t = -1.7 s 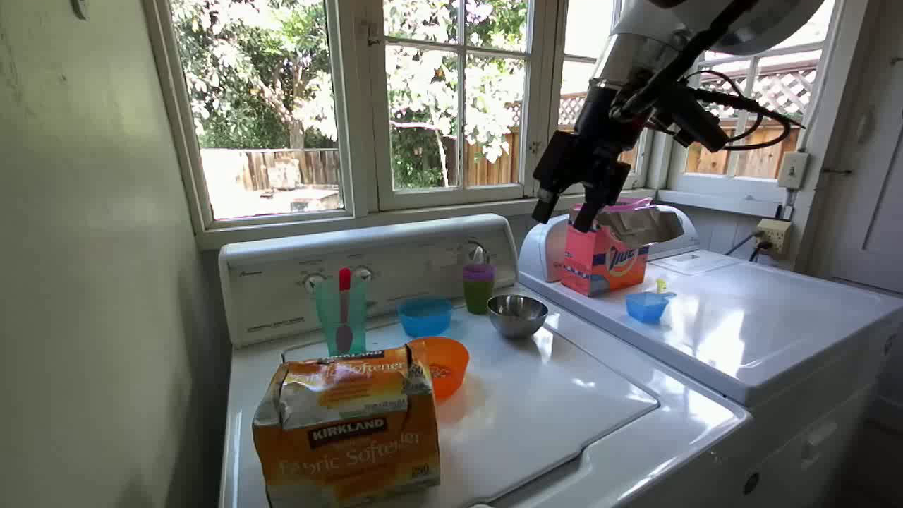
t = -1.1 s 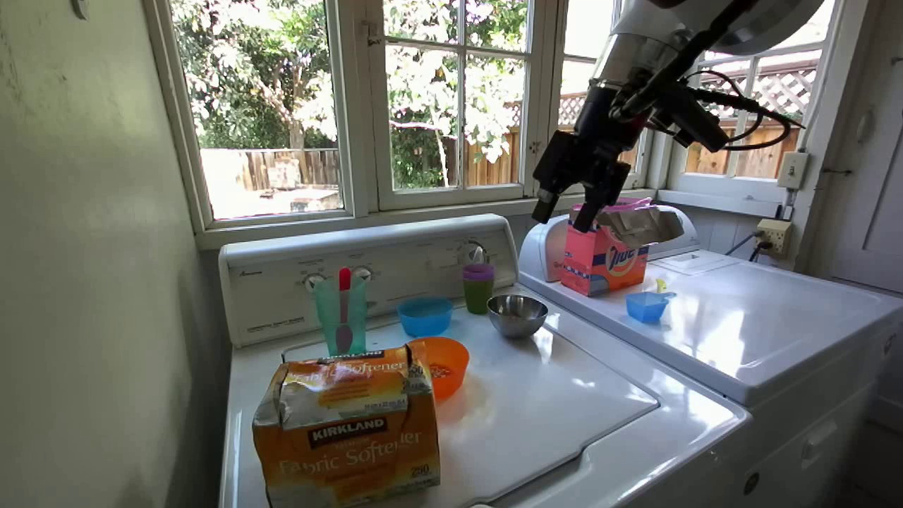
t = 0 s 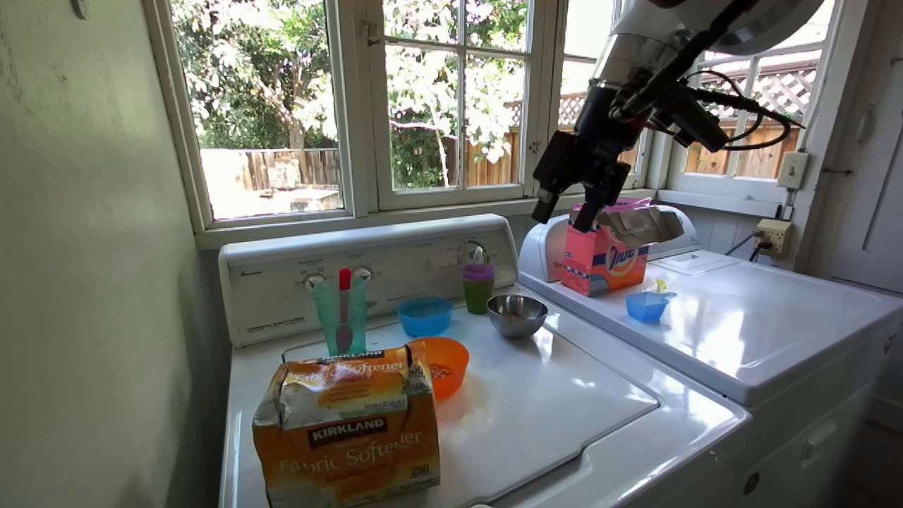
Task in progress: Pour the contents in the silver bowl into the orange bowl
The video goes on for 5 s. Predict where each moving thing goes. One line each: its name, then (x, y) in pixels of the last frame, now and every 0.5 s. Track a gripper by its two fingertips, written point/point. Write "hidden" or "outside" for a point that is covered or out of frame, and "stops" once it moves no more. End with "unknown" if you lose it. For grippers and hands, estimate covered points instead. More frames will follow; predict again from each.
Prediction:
gripper: (577, 231)/(540, 222) (577, 231)/(540, 222) (577, 231)/(540, 222) (577, 231)/(540, 222) (577, 231)/(540, 222) (576, 227)/(538, 219) (585, 231)/(543, 221) (602, 236)/(560, 226) (613, 239)/(568, 223) (607, 273)/(562, 261) (603, 284)/(559, 274)

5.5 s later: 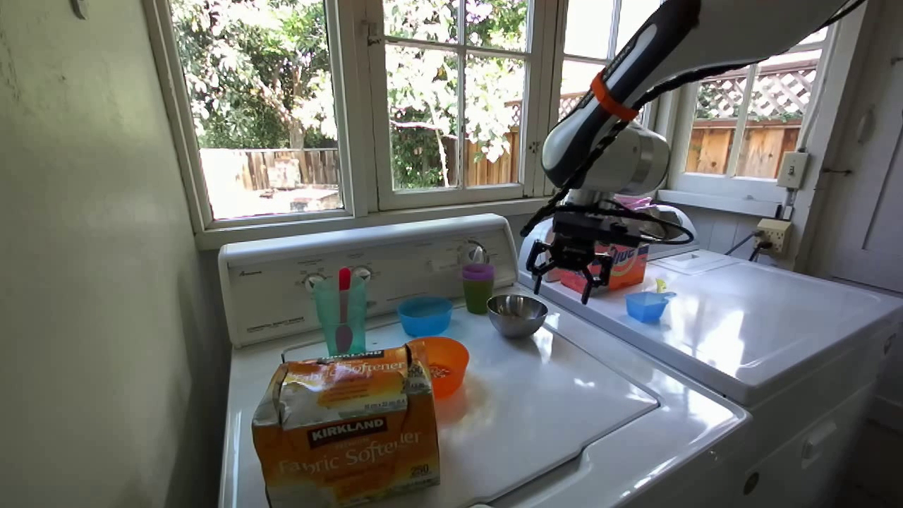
silver bowl: (516, 316) (516, 316) (516, 316) (516, 316) (516, 316) (516, 317) (515, 317) (512, 308) (513, 306) (496, 313) (484, 311)
gripper: (584, 302)/(540, 293) (559, 314)/(517, 307) (554, 314)/(513, 307) (559, 323)/(522, 318) (563, 320)/(529, 315) (551, 319)/(544, 318) (549, 317)/(547, 317) (545, 310)/(544, 310) (546, 305)/(545, 305) (542, 306)/(541, 306) (515, 308)/(513, 309)

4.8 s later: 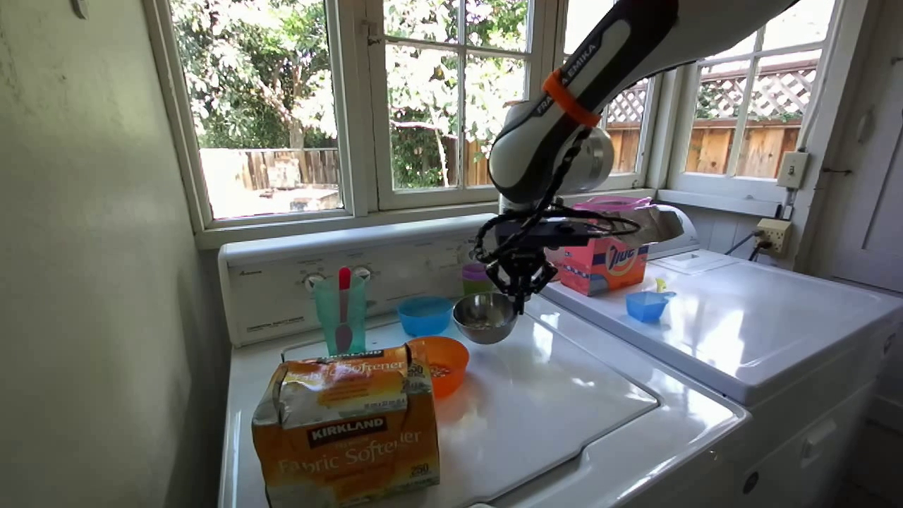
silver bowl: (484, 317) (484, 303) (481, 303) (483, 303) (482, 304) (476, 301) (459, 303) (446, 302) (441, 301) (445, 304) (455, 303)
gripper: (521, 313)/(519, 313) (520, 293)/(518, 294) (518, 289)/(516, 290) (520, 290)/(518, 290) (520, 290)/(518, 290) (510, 275)/(508, 276) (486, 278)/(485, 279) (467, 272)/(465, 273) (459, 266)/(458, 267) (462, 269)/(461, 270) (473, 268)/(472, 270)

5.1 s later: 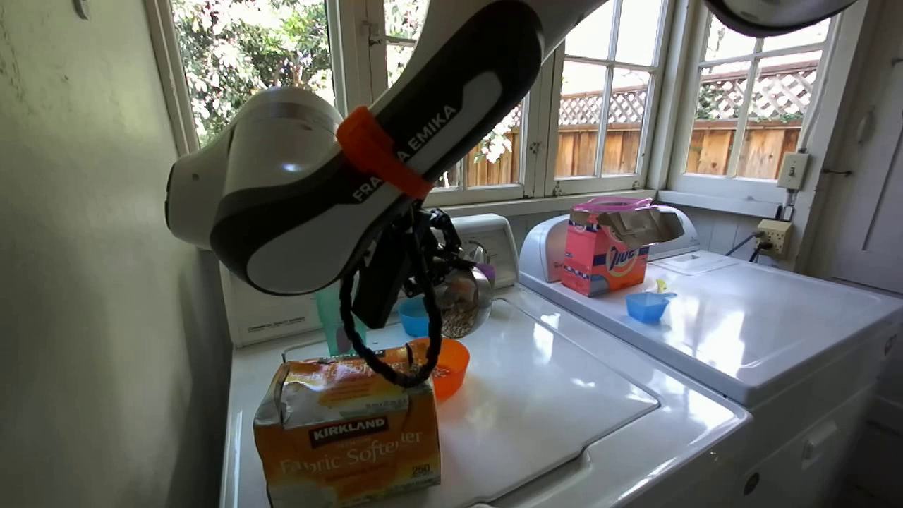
silver bowl: (459, 302) (448, 294) (438, 287) (435, 279) (433, 272) (435, 266) (436, 261) (437, 257) (437, 253) (439, 246) (441, 234)
gripper: (472, 264)/(471, 266) (461, 256)/(460, 258) (443, 250)/(443, 252) (437, 244)/(436, 245) (433, 234)/(433, 236) (433, 228)/(433, 230) (431, 224)/(431, 226) (432, 222)/(432, 224) (432, 217)/(432, 219) (433, 207)/(434, 209) (432, 199)/(432, 201)

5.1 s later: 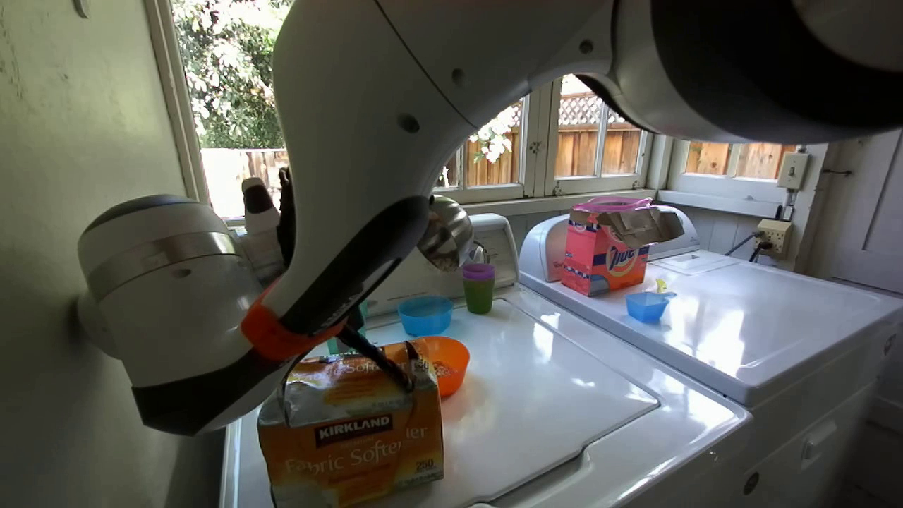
silver bowl: (442, 233) (442, 233) (445, 242) (449, 252) (453, 262) (452, 279) (447, 289) (452, 280) (459, 267) (459, 258) (449, 254)
gripper: (432, 199)/(432, 201) (430, 198)/(430, 200) (430, 200)/(430, 202) (431, 205)/(431, 207) (444, 226)/(444, 228) (446, 246)/(446, 248) (440, 255)/(440, 257) (440, 248)/(440, 250) (447, 231)/(447, 233) (445, 221)/(446, 223) (433, 220)/(433, 221)

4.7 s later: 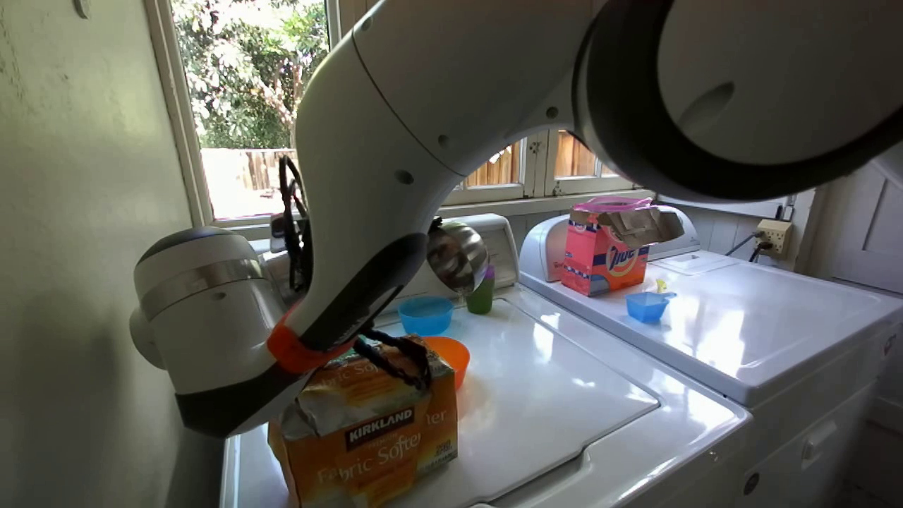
silver bowl: (456, 257) (444, 252) (435, 247) (432, 246) (434, 248) (438, 255) (441, 263) (445, 271) (439, 275) (440, 275) (456, 275)
gripper: (440, 222)/(440, 223) (425, 218)/(425, 220) (411, 213)/(412, 214) (408, 210)/(409, 212) (410, 213)/(411, 215) (431, 220)/(432, 222) (450, 238)/(450, 239) (465, 246)/(464, 247) (469, 253)/(468, 254) (469, 253)/(468, 254) (484, 258)/(483, 259)

